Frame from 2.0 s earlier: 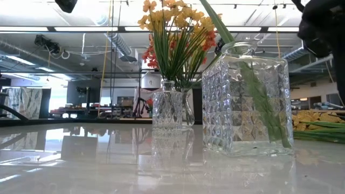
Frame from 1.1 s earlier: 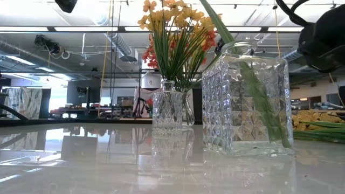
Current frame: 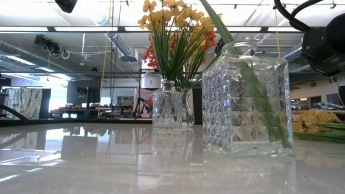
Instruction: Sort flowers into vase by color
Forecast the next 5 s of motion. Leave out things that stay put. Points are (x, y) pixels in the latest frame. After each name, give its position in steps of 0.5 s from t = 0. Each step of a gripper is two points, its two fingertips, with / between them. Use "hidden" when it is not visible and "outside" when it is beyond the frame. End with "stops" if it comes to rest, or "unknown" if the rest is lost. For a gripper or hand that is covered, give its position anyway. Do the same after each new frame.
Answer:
yellow flower bunch: (314, 126) (314, 125) (311, 108) (293, 74) (267, 44) (270, 1) hidden hidden hidden hidden hidden
robot's right gripper: outside outside outside (319, 73)/(320, 74) (283, 48)/(284, 49) (305, 4)/(305, 6) outside outside outside outside outside

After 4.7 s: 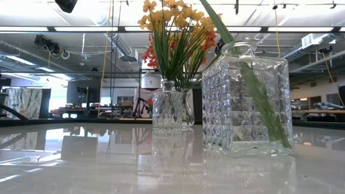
yellow flower bunch: hidden hidden hidden (201, 2) (199, 4) (196, 7) (192, 12) (188, 17) (187, 21) (186, 26) (185, 31)
robot's right gripper: outside outside outside outside outside (201, 4)/(201, 5) (196, 8)/(196, 8) (189, 16)/(189, 16) (187, 24)/(187, 24) (186, 33)/(186, 33) (185, 39)/(185, 39)

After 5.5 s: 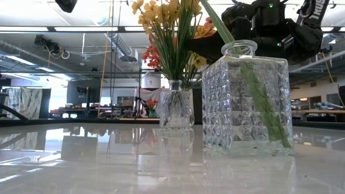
robot's right gripper: (185, 44)/(185, 44) (185, 46)/(185, 46) (185, 46)/(185, 47) (186, 44)/(184, 46) (188, 33)/(184, 40) (194, 29)/(189, 38) (217, 20)/(209, 30) (245, 17)/(234, 28) (262, 23)/(250, 33) (270, 45)/(259, 53) (276, 58)/(265, 65)

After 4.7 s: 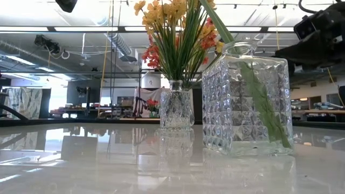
robot's left gripper: outside outside outside outside outside outside outside (75, 13)/outside (91, 41)/(87, 28) (94, 58)/(92, 48) (94, 58)/(93, 48)
robot's right gripper: (274, 54)/(262, 61) (276, 52)/(266, 60) (284, 38)/(270, 47) stops

